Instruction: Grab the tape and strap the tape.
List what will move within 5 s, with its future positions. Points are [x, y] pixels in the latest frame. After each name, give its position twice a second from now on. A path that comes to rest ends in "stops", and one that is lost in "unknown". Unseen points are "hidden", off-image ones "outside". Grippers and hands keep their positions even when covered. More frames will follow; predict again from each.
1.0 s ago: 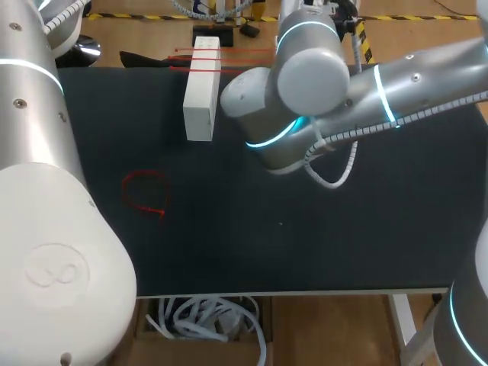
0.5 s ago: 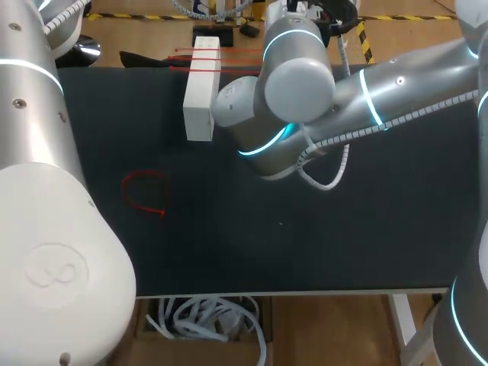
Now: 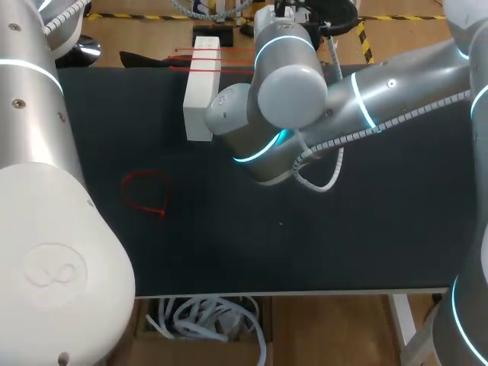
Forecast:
robot's right gripper: [293, 9] [290, 14] [289, 14] [287, 15] [284, 16] [282, 17] [279, 19] [275, 21] [273, 20] stops

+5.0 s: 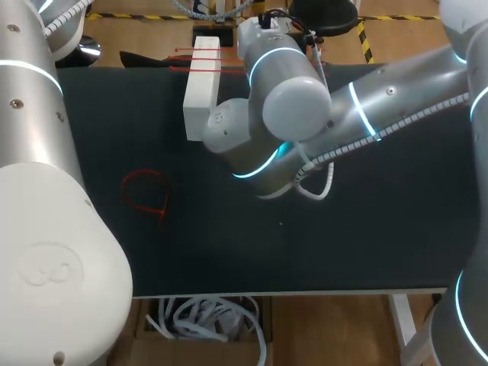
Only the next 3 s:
robot's right gripper: [270, 19] [271, 19] [274, 20] [282, 26] [302, 37] [348, 34] [343, 26]

